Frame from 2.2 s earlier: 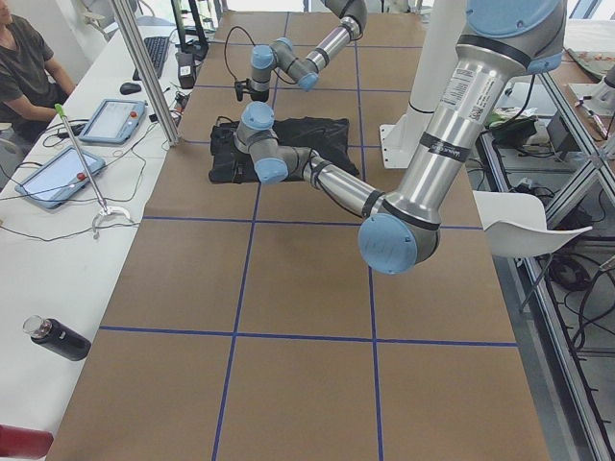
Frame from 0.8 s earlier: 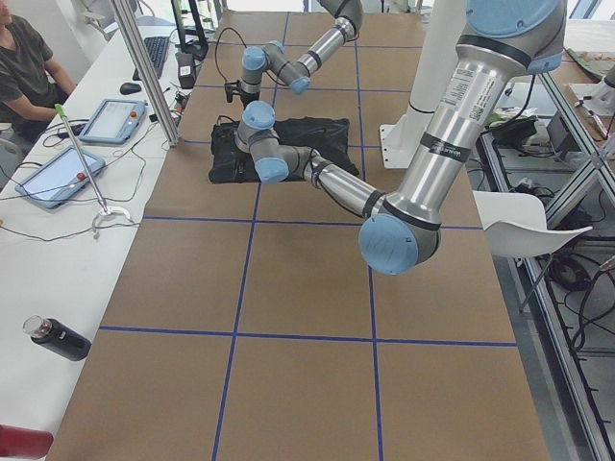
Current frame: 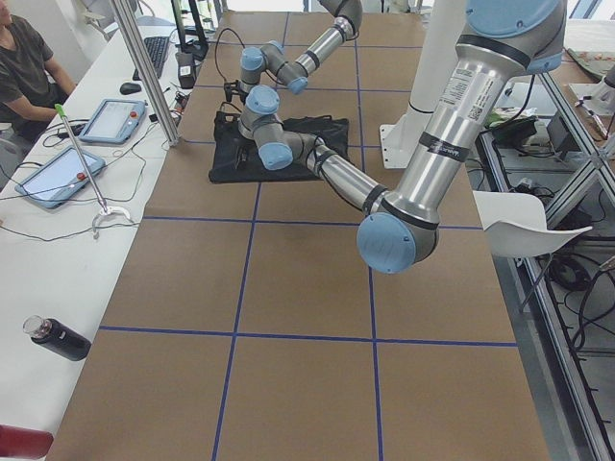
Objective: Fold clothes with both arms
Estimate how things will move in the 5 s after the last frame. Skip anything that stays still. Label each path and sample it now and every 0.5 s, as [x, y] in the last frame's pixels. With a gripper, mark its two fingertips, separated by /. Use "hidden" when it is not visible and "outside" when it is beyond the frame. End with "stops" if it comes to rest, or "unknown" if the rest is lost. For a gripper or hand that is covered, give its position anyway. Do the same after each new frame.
robot's left gripper: [238, 167]/[241, 144] [237, 159]/[241, 136] [237, 153]/[241, 130] [256, 154]/[260, 129] [291, 158]/[290, 132] [325, 158]/[319, 134] [344, 165]/[337, 143] [348, 171]/[341, 151] [354, 172]/[347, 152] [357, 174]/[351, 155] [357, 174]/[351, 156]
robot's right gripper: [251, 126]/[248, 112] [249, 116]/[247, 103] [246, 108]/[243, 96] [254, 97]/[253, 86] [281, 85]/[282, 78] [308, 86]/[310, 80] [320, 89]/[321, 82] stops

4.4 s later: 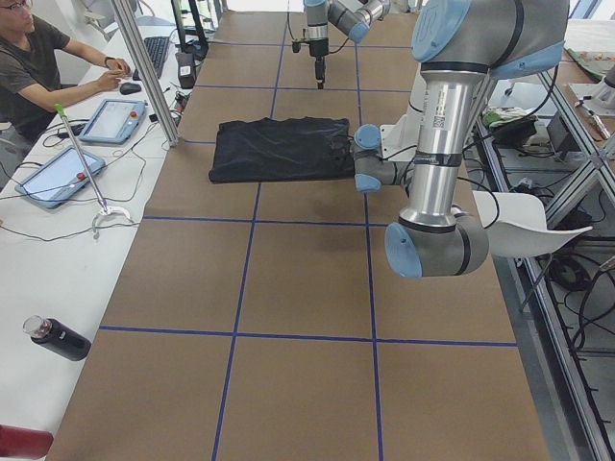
robot's left gripper: [357, 174]/[350, 154] [357, 174]/[351, 156] [356, 171]/[351, 158] [353, 164]/[353, 163] stops
robot's right gripper: [323, 88]/[324, 82] [323, 88]/[325, 82] [323, 88]/[325, 82] [323, 89]/[325, 82] [331, 101]/[334, 93] [340, 117]/[342, 107] [339, 125]/[341, 114] [339, 128]/[341, 117] stops

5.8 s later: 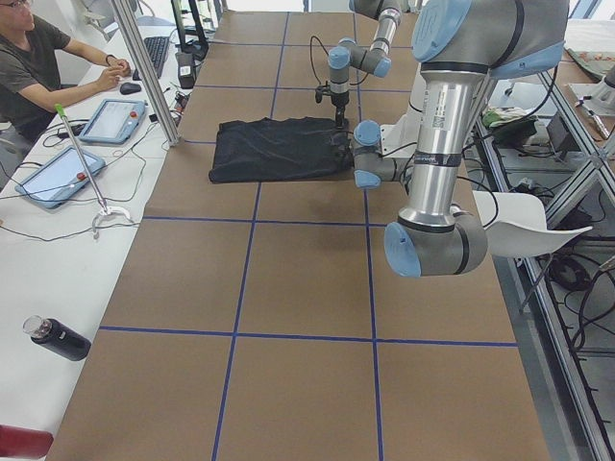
black garment: [282, 150] [282, 150] [282, 150] [282, 150] [285, 149] [294, 146] [302, 143] [308, 142] [311, 141] [299, 142] [288, 143]
robot's left gripper: [353, 161]/[353, 160] [353, 161]/[353, 160] [353, 161]/[352, 160] [353, 160]/[352, 159] [352, 159]/[352, 158] [354, 155]/[354, 154] [370, 151]/[369, 150] [386, 143]/[386, 142] [376, 141]/[376, 140] [338, 133]/[338, 132] [301, 136]/[301, 135]
robot's right gripper: [342, 130]/[344, 119] [342, 130]/[344, 120] [342, 130]/[343, 122] [341, 126]/[341, 124] [340, 125]/[340, 125] [346, 118]/[347, 118] [360, 112]/[360, 112] [369, 106]/[369, 106] [361, 100]/[361, 100] [323, 95]/[323, 95] [295, 94]/[295, 94]

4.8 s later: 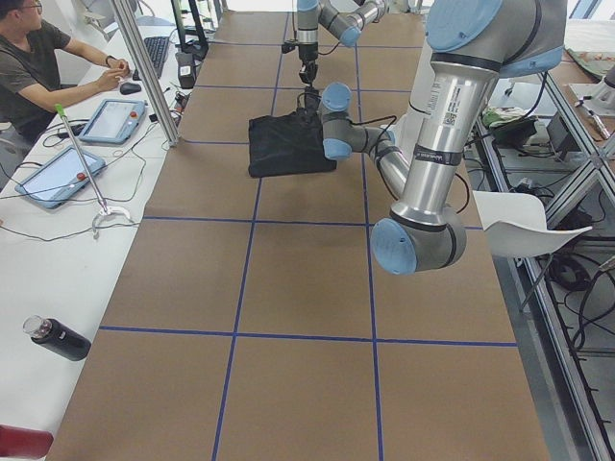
black garment: [291, 143] [284, 144] [281, 144] [278, 144] stops
robot's left gripper: [317, 131]/[316, 129] [289, 142]/[288, 141] [280, 148]/[280, 147] [276, 151]/[276, 150] [272, 152]/[268, 137] [266, 154]/[261, 132] [262, 160]/[258, 137] [230, 184]/[234, 161] [191, 220]/[203, 197] [175, 250]/[194, 225] [189, 275]/[207, 250]
robot's right gripper: [307, 91]/[307, 91] [282, 100]/[282, 100] [265, 109]/[266, 109] [259, 111]/[259, 111] [254, 112]/[259, 110] [253, 110]/[262, 106] [259, 110]/[265, 102] [258, 77]/[259, 65] [262, 35]/[262, 27] [271, 21]/[270, 12] [280, 16]/[281, 6]

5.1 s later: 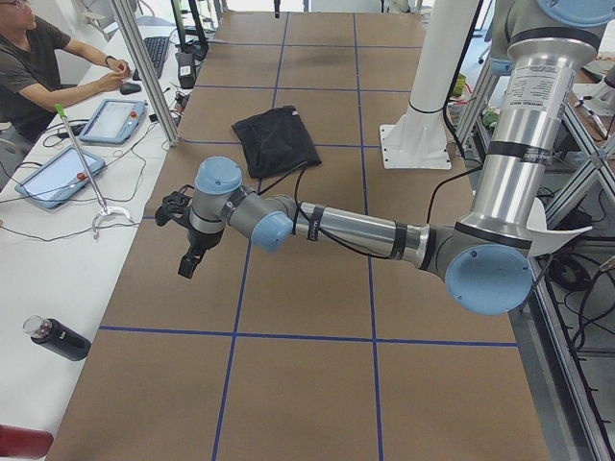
robot's left gripper: [190, 278]/[209, 253] [211, 313]/[230, 286] [247, 332]/[259, 301] [265, 336]/[277, 304] [263, 334]/[275, 302] [263, 334]/[275, 302] [263, 334]/[274, 302] [264, 333]/[271, 300] stops
robot's right gripper: [281, 16]/[282, 6] [292, 18]/[293, 8] [301, 17]/[304, 10] [309, 14]/[310, 7] [314, 8]/[315, 1] stops

